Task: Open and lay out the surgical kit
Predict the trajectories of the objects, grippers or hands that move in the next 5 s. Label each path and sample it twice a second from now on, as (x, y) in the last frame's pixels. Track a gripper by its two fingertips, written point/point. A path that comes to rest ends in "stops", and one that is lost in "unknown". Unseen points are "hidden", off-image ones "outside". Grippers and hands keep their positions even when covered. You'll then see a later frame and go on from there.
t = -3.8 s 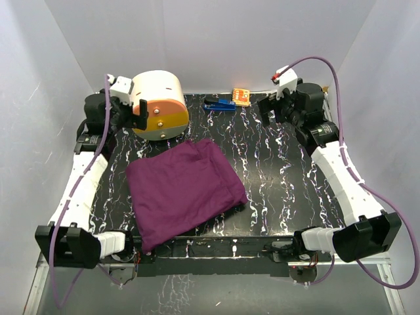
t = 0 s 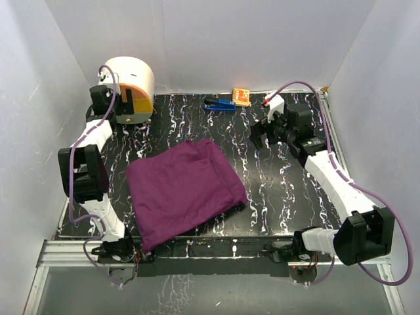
purple cloth wrap: (183, 190) (183, 190) (183, 190) (184, 189) (197, 180) (207, 172) (209, 169) (209, 169) (209, 169) (209, 169) (200, 164)
robot's left gripper: (109, 103)/(131, 103) (109, 113)/(133, 117) (126, 160)/(144, 173) (130, 175)/(145, 188) (150, 169)/(157, 175) (172, 146)/(180, 151) (170, 129)/(182, 140) (225, 155)/(230, 175) (243, 181)/(246, 194) (242, 184)/(242, 185) (162, 130)/(163, 131)
robot's right gripper: (250, 137)/(270, 124) (238, 147)/(255, 134) (216, 168)/(227, 158) (219, 167)/(227, 161) (232, 163)/(239, 160) (252, 154)/(260, 152) (250, 152)/(258, 150) (259, 142)/(271, 138) (279, 150)/(295, 147) (278, 151)/(294, 148) (275, 147)/(293, 142)

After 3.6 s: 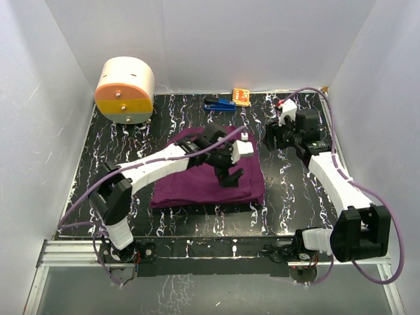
purple cloth wrap: (209, 169) (209, 169) (209, 169) (195, 162) (179, 174) (178, 176) (178, 176) (178, 176) (182, 176) (206, 175) (221, 175)
robot's left gripper: (234, 165)/(238, 185) (244, 183)/(246, 192) (238, 176)/(238, 177) (125, 137)/(126, 138) (76, 180)/(100, 190) (87, 143)/(114, 149) (94, 146)/(120, 150) (96, 148)/(122, 153) (101, 150)/(125, 157) (105, 152)/(128, 159) (105, 165)/(126, 173)
robot's right gripper: (264, 140)/(277, 136) (279, 150)/(295, 148) (277, 151)/(293, 148) (274, 144)/(292, 138) (248, 158)/(263, 147) (188, 195)/(192, 176) (177, 202)/(180, 187) (175, 197)/(176, 193) (189, 160)/(190, 158) (333, 158)/(336, 158) (323, 168)/(339, 164)

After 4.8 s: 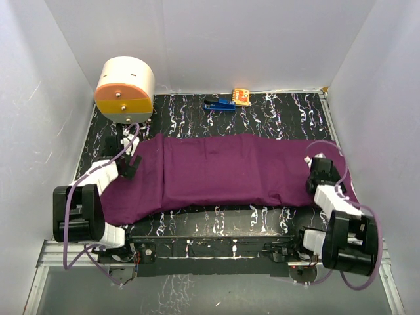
purple cloth wrap: (221, 175) (219, 173) (215, 172) (214, 173) stops
robot's left gripper: (105, 164)/(126, 173) (101, 155)/(122, 163) (78, 158)/(101, 164) (87, 157)/(110, 161) (113, 147)/(133, 150) (99, 149)/(120, 152) (89, 154)/(111, 154) (125, 123)/(142, 129) (164, 129)/(174, 135) (169, 136)/(174, 139) (171, 138)/(172, 138)
robot's right gripper: (333, 195)/(346, 191) (302, 163)/(316, 158) (308, 167)/(321, 163) (311, 157)/(324, 153) (286, 150)/(297, 146) (292, 147)/(303, 143) (293, 145)/(304, 142) (271, 139)/(280, 133) (251, 148)/(260, 140) (253, 150)/(262, 142) (253, 150)/(262, 142)

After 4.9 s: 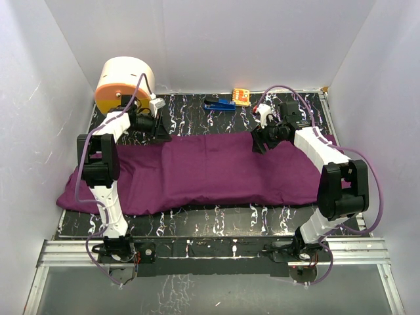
purple cloth wrap: (211, 173) (211, 173) (211, 173) (211, 173) (211, 173) (211, 172) (211, 168) (211, 158) (210, 153) stops
robot's left gripper: (171, 138)/(172, 139) (172, 137)/(173, 137) (173, 130)/(173, 131) (161, 135)/(173, 141) (166, 146)/(178, 151) (129, 150)/(143, 153) (127, 155)/(141, 158) (127, 142)/(141, 144) (119, 135)/(134, 136) (114, 131)/(128, 133) (113, 138)/(128, 139)
robot's right gripper: (253, 150)/(262, 142) (253, 150)/(263, 142) (253, 150)/(263, 142) (249, 160)/(260, 154) (254, 157)/(267, 152) (288, 160)/(302, 157) (286, 154)/(298, 151) (287, 142)/(296, 140) (286, 141)/(296, 139) (288, 147)/(298, 145) (287, 146)/(299, 144)

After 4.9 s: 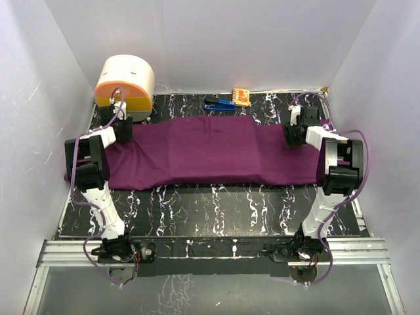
robot's left gripper: (112, 135)/(127, 136) (124, 126)/(139, 126) (152, 128)/(164, 132) (163, 125)/(174, 129) (163, 124)/(175, 129) (163, 123)/(175, 129) (163, 123)/(175, 129) (163, 124)/(175, 129) (162, 122)/(174, 128) (166, 119)/(177, 127) (191, 120)/(196, 133)
robot's right gripper: (288, 145)/(299, 143) (266, 134)/(278, 130) (237, 122)/(249, 115) (241, 124)/(247, 121) (244, 119)/(249, 116) (246, 115)/(254, 111) (246, 122)/(251, 120) (247, 120)/(250, 119) (248, 119)/(249, 118) (250, 123)/(251, 123) (251, 151)/(252, 150)

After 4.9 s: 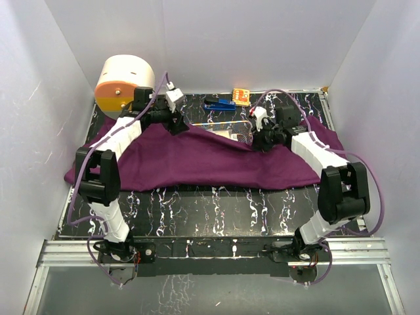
purple cloth wrap: (210, 157) (210, 160) (210, 161) (210, 161) (210, 162) (210, 163) (210, 164) (210, 169) (209, 175) stops
robot's left gripper: (183, 117)/(190, 128) (210, 137)/(209, 151) (210, 143)/(208, 155) (209, 140)/(207, 155) (212, 137)/(210, 152) (211, 146)/(209, 157) (205, 155)/(205, 156) (199, 192)/(199, 194) (194, 232)/(193, 235) (194, 229)/(192, 240) (196, 213)/(193, 230)
robot's right gripper: (251, 148)/(252, 147) (249, 154)/(250, 153) (249, 156)/(249, 155) (250, 159)/(250, 158) (250, 164)/(251, 163) (251, 165)/(252, 164) (253, 168)/(255, 164) (258, 163)/(270, 150) (266, 159)/(282, 148) (274, 159)/(292, 152) (275, 144)/(291, 140)

